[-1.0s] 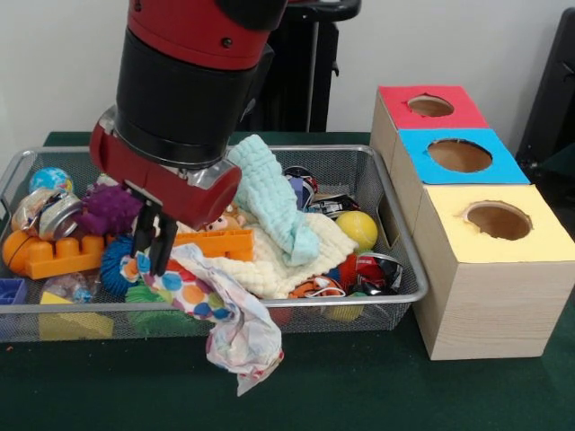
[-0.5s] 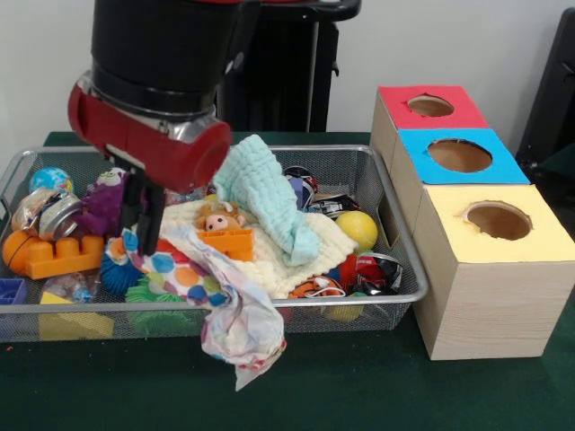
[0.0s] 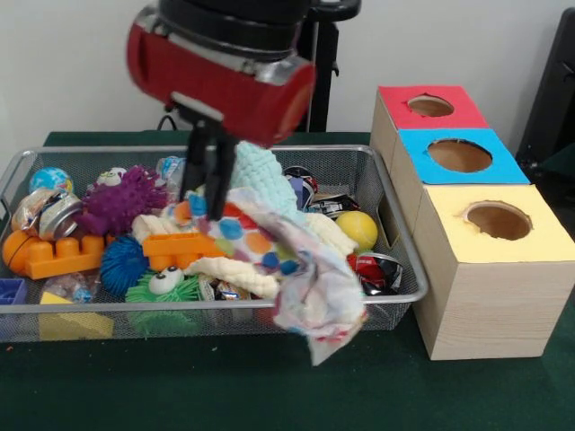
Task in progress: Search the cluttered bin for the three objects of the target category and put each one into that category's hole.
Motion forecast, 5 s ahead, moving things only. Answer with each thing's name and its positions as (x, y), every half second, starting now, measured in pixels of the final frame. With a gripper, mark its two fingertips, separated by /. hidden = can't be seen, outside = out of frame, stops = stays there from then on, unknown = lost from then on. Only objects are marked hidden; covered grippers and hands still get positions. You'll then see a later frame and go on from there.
crumpled polka-dot paper: (283, 267) (396, 244) (469, 262) (524, 250) (555, 195) hidden hidden (558, 199) (532, 241) (503, 282) (511, 284)
gripper: (176, 214)/(176, 214) (303, 190)/(303, 190) (381, 200)/(381, 200) (443, 198)/(443, 198) (524, 166)/(524, 166) outside outside (562, 177)/(562, 177) (480, 188)/(480, 188) (419, 211)/(419, 211) (433, 219)/(433, 219)

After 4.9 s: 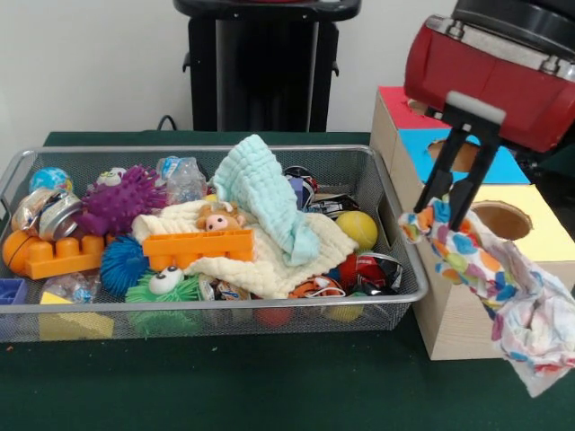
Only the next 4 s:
crumpled polka-dot paper: (503, 288) (538, 267) (548, 251) (540, 278) (503, 281) (512, 259) (539, 247) (546, 243) (549, 252)
gripper: (424, 219)/(424, 219) (482, 215)/(482, 215) (519, 213)/(519, 213) (498, 235)/(498, 235) (448, 226)/(448, 226) (446, 208)/(446, 208) (491, 201)/(491, 201) (507, 205)/(507, 205) (514, 219)/(514, 219)

